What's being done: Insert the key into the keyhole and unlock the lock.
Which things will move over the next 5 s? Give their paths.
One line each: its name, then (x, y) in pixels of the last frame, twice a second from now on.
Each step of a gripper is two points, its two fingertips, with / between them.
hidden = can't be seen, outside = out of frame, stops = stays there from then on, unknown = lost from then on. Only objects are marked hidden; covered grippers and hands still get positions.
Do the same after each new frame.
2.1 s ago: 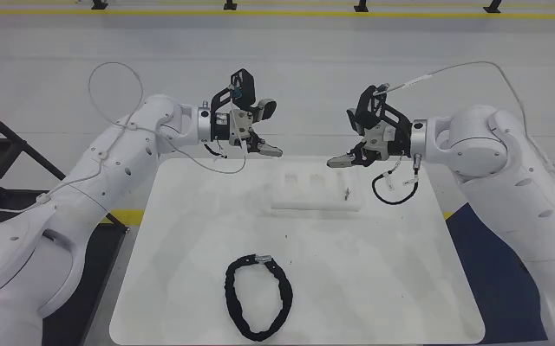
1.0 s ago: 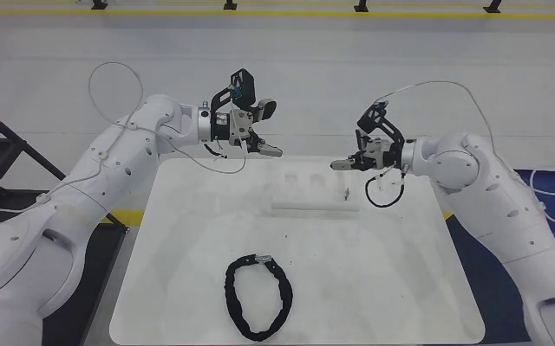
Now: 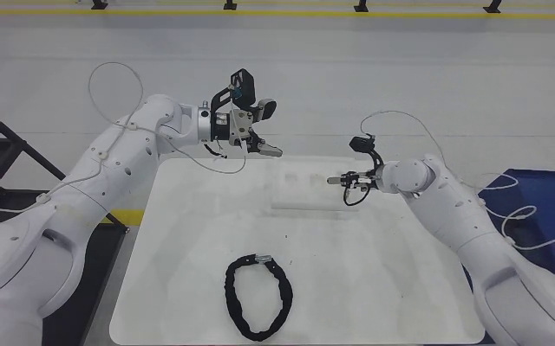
small metal key: (347, 194) (347, 194) (347, 194) (347, 194) (347, 194) (345, 193) (336, 186) (328, 180) (329, 170) (348, 160) (363, 162)
robot's right gripper: (326, 181)/(357, 182) (321, 189)/(352, 190) (320, 190)/(351, 189) (318, 195)/(350, 188) (330, 195)/(347, 191) (341, 196)/(343, 195) (341, 187)/(342, 186) (326, 177)/(326, 177) (324, 168)/(324, 167) (356, 155)/(356, 154) (365, 159)/(364, 159)

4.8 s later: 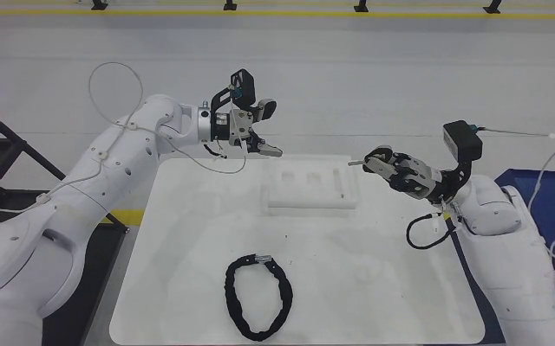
robot's left gripper: (275, 106)/(282, 156) (275, 106)/(282, 156) (279, 121)/(287, 171) (272, 166)/(277, 208) (272, 193)/(270, 237) (273, 203)/(268, 248) (270, 206)/(267, 251) (262, 230)/(255, 278) (262, 240)/(256, 283) (265, 252)/(263, 269) (267, 252)/(267, 253)

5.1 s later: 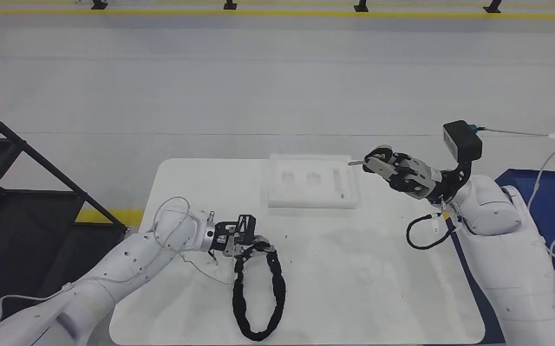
small metal key: (363, 162) (363, 162) (356, 165) (348, 167) (342, 172) (337, 180) (332, 188) stops
black chain lock: (258, 292) (267, 263) (285, 238) (299, 224) (303, 221) (303, 220) (302, 218) (303, 215) stops
robot's left gripper: (269, 248)/(269, 250) (283, 228)/(282, 229) (300, 210)/(300, 212) (316, 201)/(316, 203) (316, 200)/(317, 202) (310, 190)/(310, 192) (309, 194)/(310, 195) (312, 187)/(313, 189) (314, 189)/(315, 191) stops
robot's right gripper: (365, 159)/(364, 159) (365, 159)/(364, 159) (361, 161)/(360, 160) (345, 166)/(345, 165) (344, 165)/(344, 165) (337, 171)/(337, 171) (331, 186)/(331, 185) stops

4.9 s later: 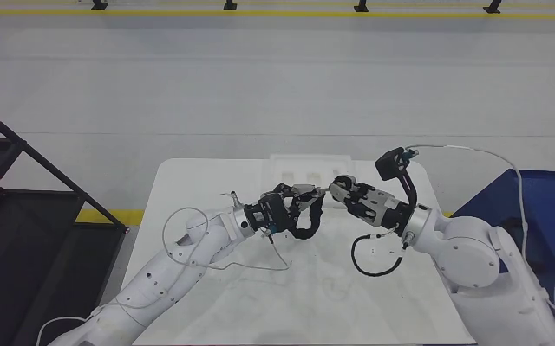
small metal key: (330, 189) (330, 189) (330, 197) (330, 198) (330, 193) (333, 189) (332, 191) (331, 195) (330, 199) (328, 203) (327, 203)
robot's right gripper: (328, 186)/(328, 186) (328, 187)/(328, 187) (327, 195)/(328, 195) (327, 195)/(328, 195) (327, 188)/(328, 187) (327, 185)/(327, 184) (326, 190)/(327, 189) (326, 190)/(326, 190) (323, 200)/(324, 200) stops

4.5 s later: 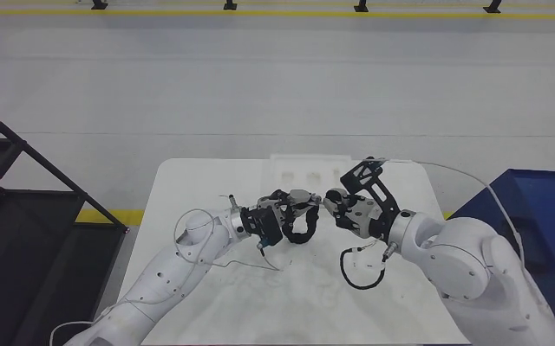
small metal key: (328, 203) (327, 203) (326, 203) (324, 203) (321, 215) (323, 216) (324, 218) (323, 220) (323, 218) (323, 213) (324, 208)
robot's left gripper: (313, 197)/(314, 199) (312, 198)/(313, 200) (312, 198)/(313, 200) (311, 198)/(312, 200) (312, 207)/(312, 208) (313, 209)/(313, 211) (314, 211)/(314, 212) (314, 210)/(314, 211) (313, 208)/(314, 210) (313, 210)/(313, 211) (309, 207)/(309, 208)
robot's right gripper: (322, 201)/(322, 200) (320, 200)/(321, 200) (319, 201)/(319, 201) (318, 202)/(319, 202) (316, 215)/(316, 215) (319, 218)/(320, 217) (319, 217)/(319, 216) (319, 223)/(319, 222) (316, 223)/(317, 222) (316, 216)/(316, 216) (316, 210)/(317, 210)

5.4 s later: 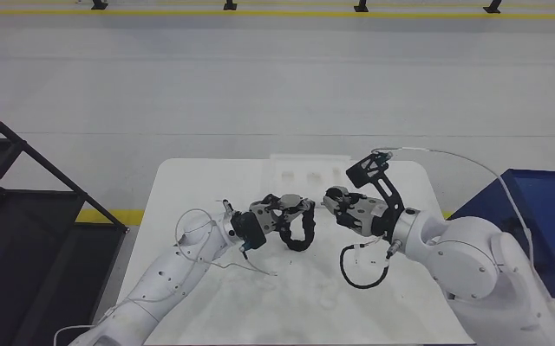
robot's left gripper: (304, 201)/(305, 203) (312, 200)/(313, 201) (313, 200)/(313, 201) (313, 200)/(314, 201) (313, 200)/(314, 201) (313, 200)/(313, 202) (313, 201)/(314, 202) (309, 195)/(310, 197) (315, 201)/(315, 203) (312, 200)/(313, 201) (317, 200)/(318, 202)
robot's right gripper: (322, 199)/(322, 198) (318, 198)/(319, 197) (318, 196)/(319, 196) (316, 199)/(317, 199) (316, 198)/(317, 198) (315, 199)/(315, 199) (310, 199)/(317, 195) (304, 223)/(338, 178) (330, 252)/(345, 188) (332, 250)/(346, 185) (322, 259)/(328, 192)

